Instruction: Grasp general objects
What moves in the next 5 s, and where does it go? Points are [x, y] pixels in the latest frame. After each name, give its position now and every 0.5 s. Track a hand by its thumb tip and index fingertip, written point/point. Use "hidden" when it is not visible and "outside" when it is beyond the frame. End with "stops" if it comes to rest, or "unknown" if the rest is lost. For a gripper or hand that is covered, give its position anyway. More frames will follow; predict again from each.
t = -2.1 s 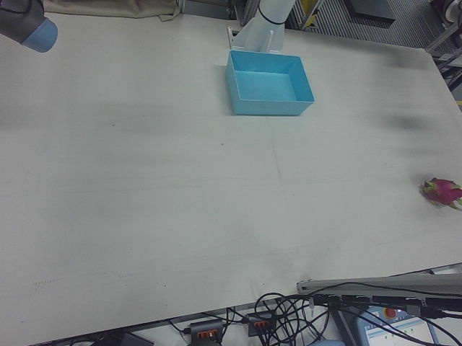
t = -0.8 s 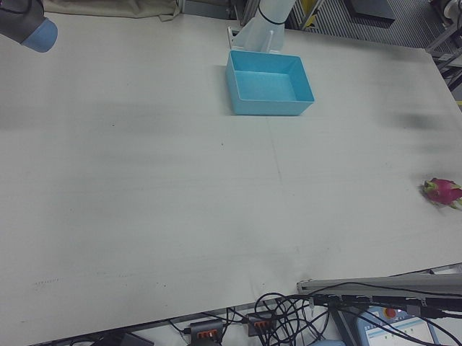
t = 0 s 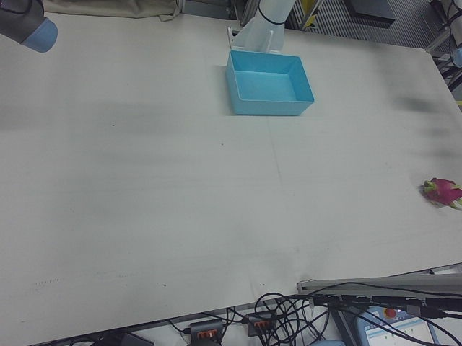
white five-fingered robot hand: outside outside [458, 138]/[461, 174] [444, 144]/[461, 183] [430, 152]/[461, 192] [423, 160]/[461, 201] [418, 167]/[460, 208] [418, 173]/[460, 209] [420, 178]/[459, 210] [424, 181]/[456, 210] [429, 184]/[453, 210]

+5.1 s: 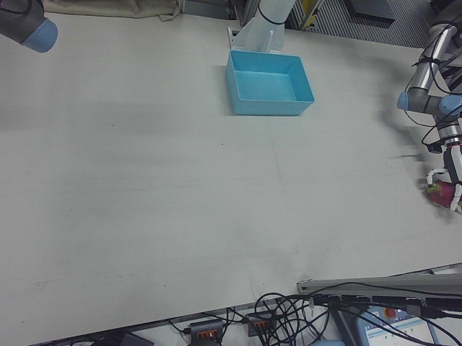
pink dragon fruit: [446, 195] [445, 195] [444, 195] [444, 195] [444, 195] [444, 195] [443, 195] [441, 194] [438, 191] [435, 189] [435, 185]
white five-fingered robot hand: [430, 185]/[453, 210] [426, 184]/[453, 211] [423, 183]/[454, 211] [420, 181]/[455, 212] [418, 179]/[456, 213] [416, 176]/[458, 214] [412, 175]/[458, 214] [410, 177]/[451, 210] [411, 181]/[439, 205] [414, 183]/[429, 199] [423, 181]/[427, 193]

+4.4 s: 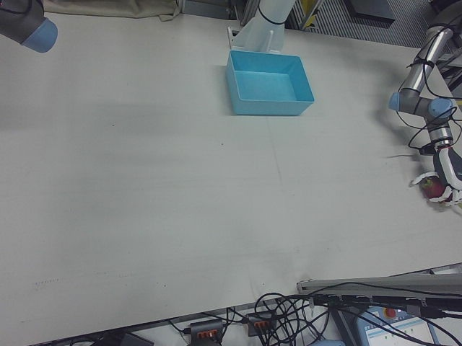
pink dragon fruit: [435, 190] [435, 185] [435, 181] [437, 174] [442, 160] [447, 147] [431, 130] [402, 110] [378, 89] [354, 67] [333, 49]
white five-fingered robot hand: [412, 184]/[430, 200] [421, 182]/[427, 194] [430, 179]/[425, 188] [439, 171]/[427, 179] [447, 154]/[435, 167] [455, 137]/[442, 154] [443, 116]/[430, 129] [417, 94]/[404, 96] [393, 73]/[381, 72] [370, 51]/[359, 49] [350, 32]/[339, 31]

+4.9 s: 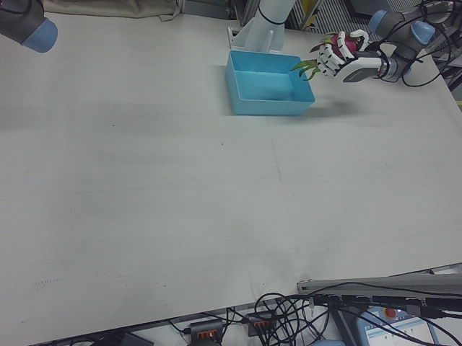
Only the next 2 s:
pink dragon fruit: [336, 50] [324, 45] [312, 40] [295, 49] [276, 75]
white five-fingered robot hand: [351, 35]/[341, 32] [348, 24]/[330, 27] [345, 12]/[318, 22] [343, 6]/[303, 26] [341, 7]/[289, 40]

